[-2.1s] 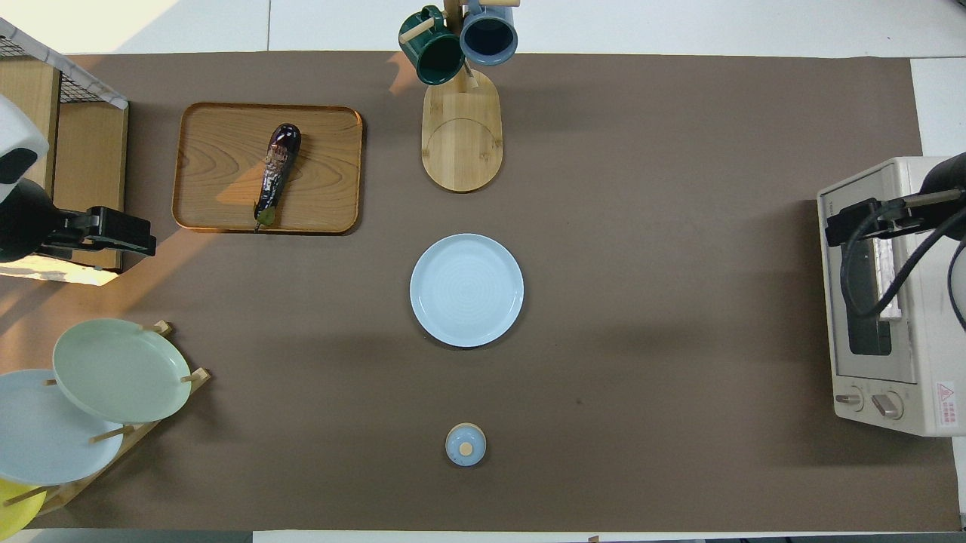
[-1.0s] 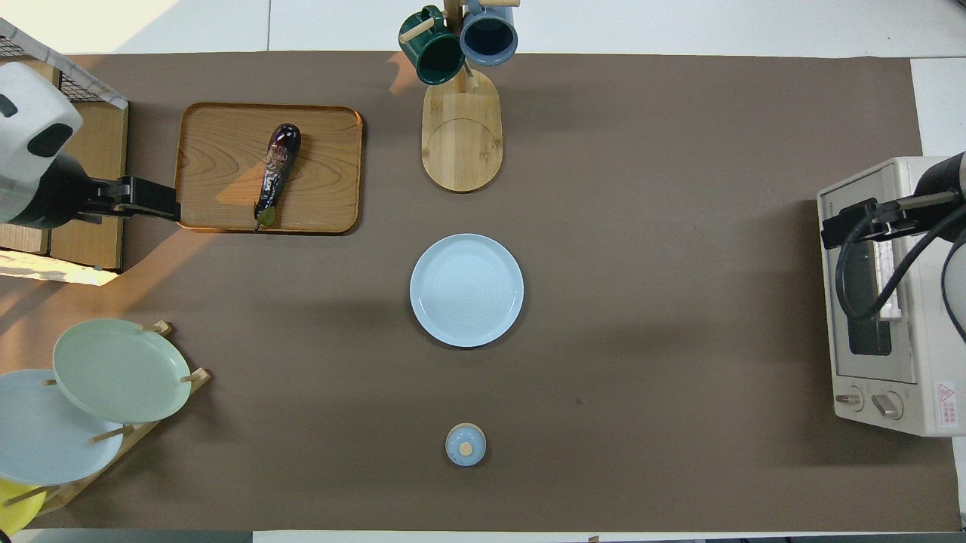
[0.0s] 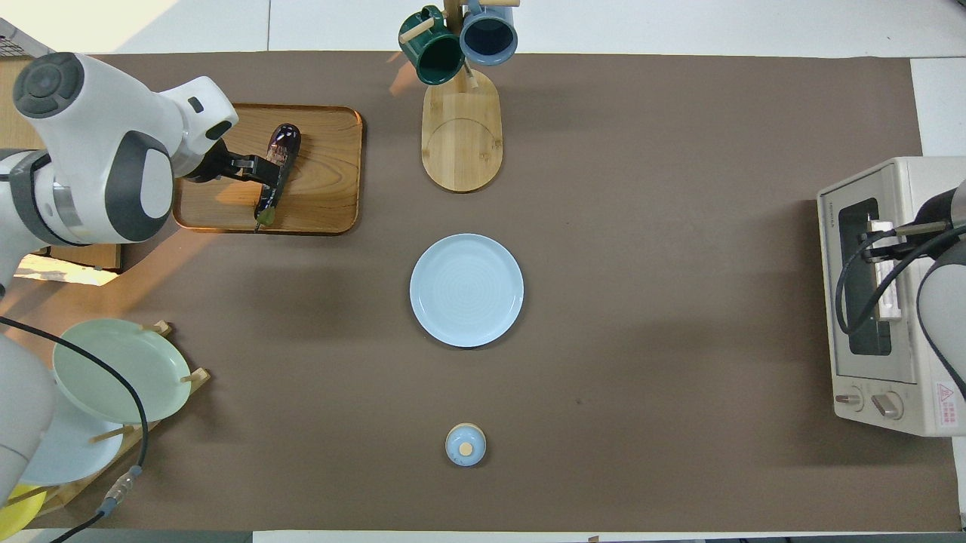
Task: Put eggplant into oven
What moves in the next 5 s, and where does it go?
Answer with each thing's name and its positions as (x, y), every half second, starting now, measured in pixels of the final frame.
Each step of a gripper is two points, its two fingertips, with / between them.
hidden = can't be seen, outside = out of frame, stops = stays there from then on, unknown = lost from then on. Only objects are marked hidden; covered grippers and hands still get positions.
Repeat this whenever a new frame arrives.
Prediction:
dark purple eggplant: (278, 175) (278, 175) (278, 175) (274, 172) (259, 168) (335, 224) (426, 288) (465, 305) stops
toaster oven door: (866, 276) (866, 276) (865, 276) (855, 276) (803, 279) (789, 282) stops
robot's left gripper: (272, 177)/(220, 170) (293, 176)/(248, 168) (287, 175)/(251, 167) (281, 175)/(260, 170) (266, 171)/(248, 168) (340, 224)/(320, 224) (447, 289)/(428, 291) (472, 300)/(454, 303) (480, 297)/(446, 302) (370, 225)/(308, 234) (248, 201)/(181, 207)
robot's right gripper: (874, 254)/(873, 254) (883, 265)/(882, 265) (882, 275)/(881, 275) (856, 276)/(856, 276) (757, 280)/(756, 280) (735, 284)/(735, 284) (725, 300)/(725, 300) (702, 295)/(689, 297) (762, 287)/(699, 292) (776, 291)/(708, 294) (661, 311)/(590, 321)

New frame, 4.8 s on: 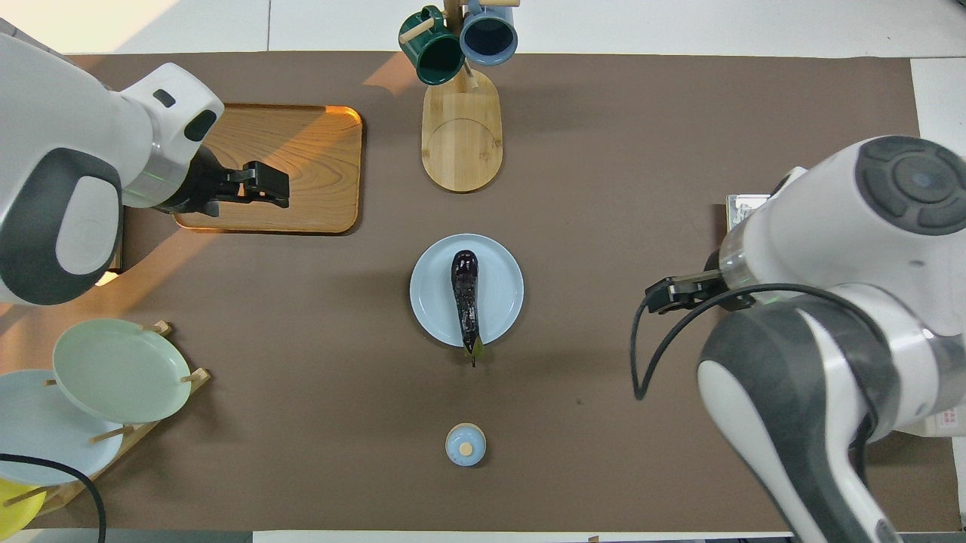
dark purple eggplant: (466, 302) hidden (466, 302) (466, 302) (486, 301) (553, 280) (663, 270) hidden hidden hidden hidden
light blue plate: (466, 290) (466, 290) (466, 290) (466, 290) (486, 290) (558, 272) (670, 268) hidden (860, 276) hidden hidden
robot's left gripper: (280, 196)/(215, 205) (189, 218)/(119, 219) (178, 247)/(102, 245) (142, 229)/(63, 229) (147, 237)/(69, 237) stops
robot's right gripper: (729, 295)/(659, 305) (504, 316)/(436, 323) (410, 285)/(352, 288) (429, 290)/(394, 293) (433, 296)/(430, 296) (489, 277)/(488, 277) (636, 281)/(635, 281) (772, 289)/(770, 290) (806, 291)/(804, 291) (820, 287)/(790, 296) (746, 272)/(744, 273)

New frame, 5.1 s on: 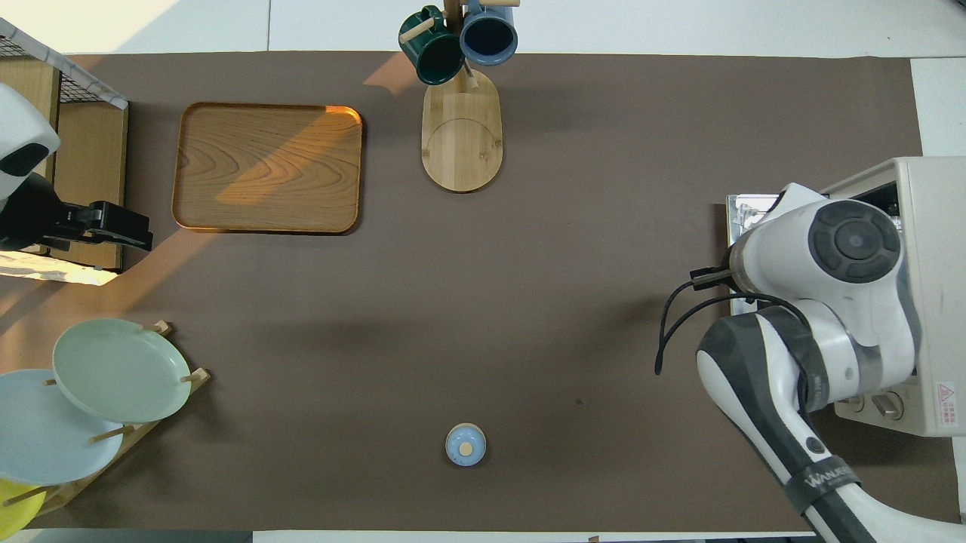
light blue plate: hidden (860, 281) (860, 281) (860, 281) (860, 281) hidden hidden hidden hidden (881, 281) (881, 281)
toaster oven door: (783, 284) (783, 284) (784, 284) (789, 283) (816, 279) (852, 276) (866, 276) stops
robot's right gripper: (722, 273)/(721, 274) (705, 282)/(704, 282) (721, 285)/(720, 285) (727, 284)/(726, 284) (780, 277)/(779, 278) (861, 275)/(860, 275) (881, 289)/(869, 294) (890, 262)/(824, 283) (891, 252)/(816, 271) (880, 251)/(805, 267) (886, 249)/(810, 265)

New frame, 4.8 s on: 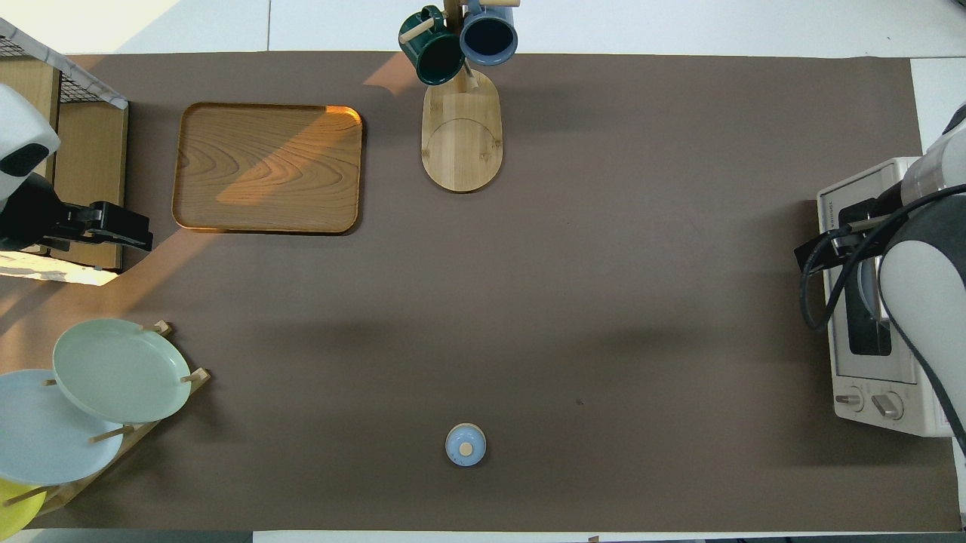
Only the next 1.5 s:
robot's right gripper: (882, 249)/(807, 266) (890, 247)/(814, 263) (895, 239)/(817, 250) (927, 238)/(847, 243)

